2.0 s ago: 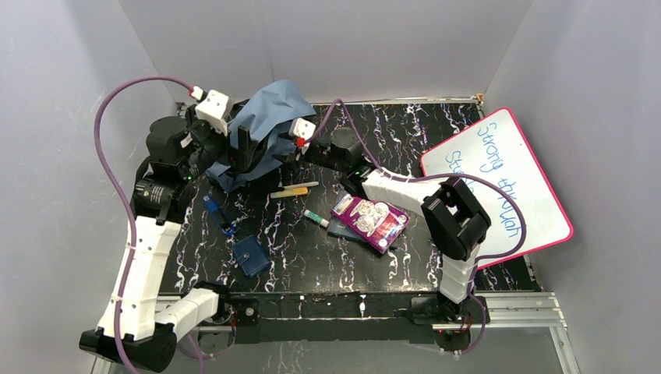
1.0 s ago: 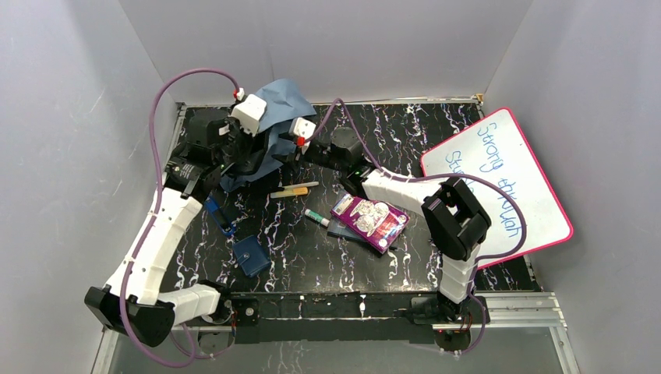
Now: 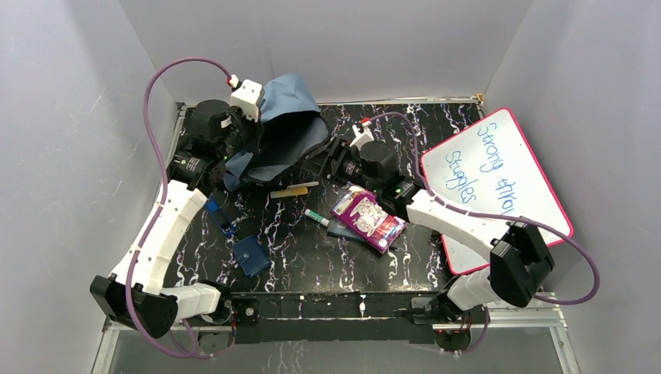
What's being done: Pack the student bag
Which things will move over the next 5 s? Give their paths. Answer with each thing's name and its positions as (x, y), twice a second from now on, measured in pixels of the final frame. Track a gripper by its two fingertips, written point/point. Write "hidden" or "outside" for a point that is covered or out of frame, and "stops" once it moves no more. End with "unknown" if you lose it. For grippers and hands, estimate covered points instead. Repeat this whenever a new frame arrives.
blue backpack: (272, 133) (274, 134) (280, 141) (281, 140) (283, 139) (285, 141) (288, 143) (291, 144) stops
robot's left gripper: (263, 127)/(265, 128) (266, 127)/(268, 128) (273, 137)/(275, 138) (258, 119)/(278, 130) (262, 107)/(282, 123) (269, 106)/(272, 108) (274, 111)/(276, 112) (277, 112)/(279, 114) stops
robot's right gripper: (301, 164)/(313, 170) (311, 152)/(322, 162) (316, 165)/(320, 169) (318, 174)/(318, 174) (313, 173)/(313, 173) (315, 172)/(315, 172) (337, 173)/(348, 174) (378, 210)/(400, 220) (381, 242)/(400, 259) (375, 236)/(386, 254) (378, 236)/(385, 250)

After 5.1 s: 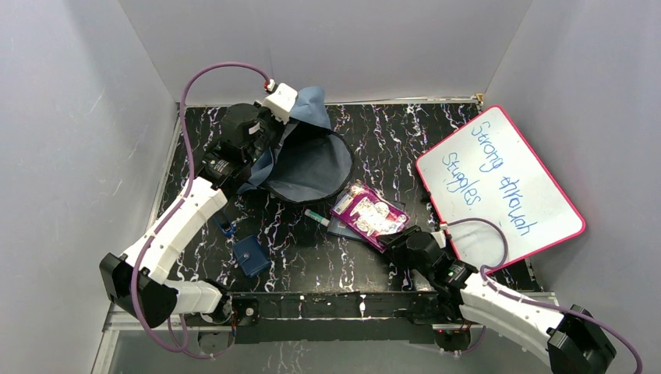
magenta book: (371, 216) (372, 211) (382, 187) (384, 153) (366, 147) (349, 155) (329, 157) (318, 149) (305, 145) (294, 148) (290, 152)
robot's left gripper: (280, 115)/(282, 117) (281, 116)/(283, 117) (280, 116)/(283, 117) (284, 118)/(286, 120) (287, 120)/(289, 122) (288, 117)/(290, 118) (291, 118)/(293, 120) (294, 120)/(297, 121) (297, 120)/(299, 121) (299, 121)/(301, 122) (301, 122)/(304, 123)
robot's right gripper: (380, 238)/(384, 248) (385, 232)/(387, 235) (395, 207)/(400, 208) (403, 172)/(408, 174) (376, 169)/(379, 172) (362, 175)/(364, 179) (342, 177)/(344, 181) (327, 162)/(330, 165) (312, 153)/(314, 157) (303, 155)/(306, 158) (297, 153)/(300, 156)

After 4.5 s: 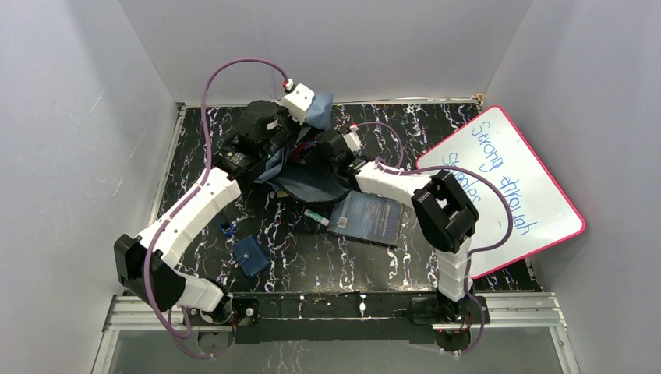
blue backpack: (299, 148) (300, 149) (301, 150) (303, 150) (304, 150) (305, 150) (305, 150) (305, 151) (307, 156) (303, 139) (311, 122)
magenta book: (293, 148) (289, 152) (286, 155) (285, 156) (285, 156) (285, 156) (285, 156) (285, 156) (286, 160) (285, 146) (298, 135)
robot's left gripper: (299, 121)/(302, 122) (301, 122)/(304, 123) (302, 123)/(304, 124) (296, 120)/(298, 122) (294, 119)/(297, 120) (295, 119)/(297, 121) (295, 119)/(297, 121) (296, 121)/(298, 122) (298, 127)/(300, 128) (288, 95)/(291, 96) (283, 51)/(285, 52)
robot's right gripper: (303, 155)/(306, 158) (296, 154)/(299, 157) (285, 153)/(292, 160) (316, 161)/(326, 165) (382, 192)/(404, 199) (395, 220)/(415, 228) (394, 220)/(406, 227) (400, 220)/(400, 220) (408, 220)/(408, 220) (398, 214)/(403, 216) (396, 209)/(401, 211)

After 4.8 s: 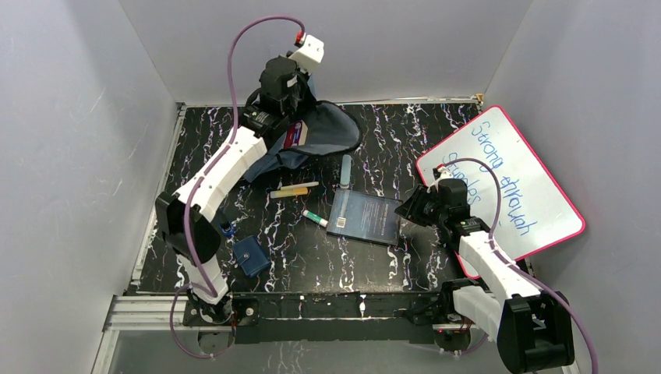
blue backpack: (303, 126) (328, 113) (354, 100) (348, 94) (302, 90) (273, 115) (256, 143) (252, 152) stops
magenta book: (286, 134) (320, 135) (354, 136) hidden hidden hidden hidden hidden hidden hidden hidden
robot's left gripper: (285, 68)/(287, 69) (298, 40)/(300, 41) (339, 35)/(341, 35) (318, 32)/(321, 33) (238, 71)/(240, 70) (210, 132)/(212, 131) (217, 162)/(219, 161) (189, 171)/(212, 156) (300, 179)/(324, 180) (326, 198)/(346, 201) (330, 207)/(347, 210)
robot's right gripper: (396, 210)/(402, 212) (396, 209)/(401, 211) (395, 210)/(401, 213) (392, 196)/(400, 199) (391, 196)/(399, 200) (389, 197)/(397, 201) (388, 197)/(396, 201) (394, 204)/(408, 212) (395, 213)/(415, 223) (390, 216)/(409, 224) (390, 218)/(407, 225)

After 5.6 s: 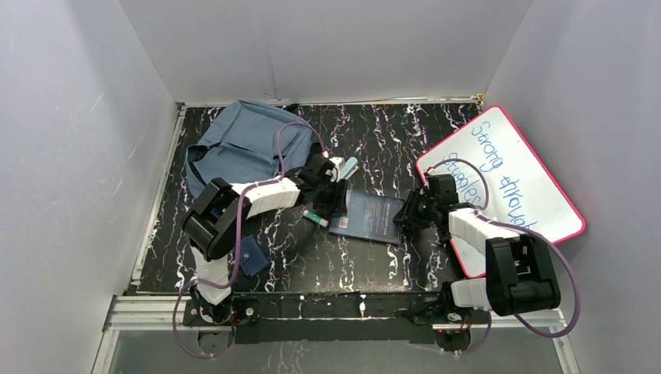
dark blue book: (367, 217) (363, 216) (360, 215) (360, 213) (360, 213) (360, 214) (358, 214) (356, 215) (355, 214) (355, 207) (356, 208)
robot's left gripper: (335, 211)/(347, 213) (332, 205)/(351, 210) (341, 203)/(357, 226) (359, 215)/(365, 244) (353, 215)/(360, 243) (351, 214)/(359, 243) (352, 215)/(359, 243) (351, 213)/(358, 242) (359, 219)/(360, 248) (367, 215)/(365, 242) (362, 211)/(365, 239)
robot's right gripper: (395, 218)/(401, 221) (397, 219)/(397, 219) (397, 216)/(397, 216) (395, 214)/(395, 214) (391, 207)/(398, 211) (387, 207)/(403, 214) (390, 203)/(393, 205) (393, 204)/(393, 204) (394, 203)/(394, 203) (392, 193)/(392, 193) (391, 192)/(391, 192)

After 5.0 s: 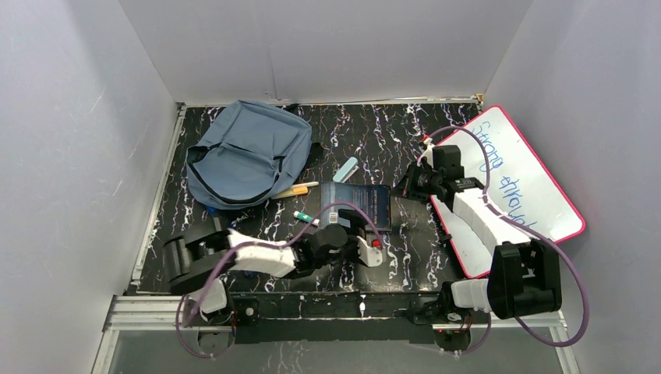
dark blue book: (356, 208) (355, 209) (355, 209) (355, 209) (355, 208) (356, 208) (357, 204) (358, 199) (358, 196) stops
robot's left gripper: (362, 210)/(365, 239) (359, 171)/(361, 203) (369, 180)/(366, 208) (375, 184)/(372, 205) (376, 191)/(375, 194) (376, 190)/(376, 192) (377, 183)/(377, 185) (378, 173)/(378, 175) (378, 171)/(378, 172) (378, 167)/(378, 169) (377, 165)/(378, 168)
robot's right gripper: (391, 193)/(391, 193) (388, 195)/(388, 195) (388, 194)/(388, 194) (388, 194)/(388, 194) (390, 193)/(390, 193) (395, 199)/(411, 198) (389, 220)/(406, 228) (389, 210)/(401, 223) (386, 197)/(394, 210) (379, 188)/(381, 199) (379, 194)/(380, 197)

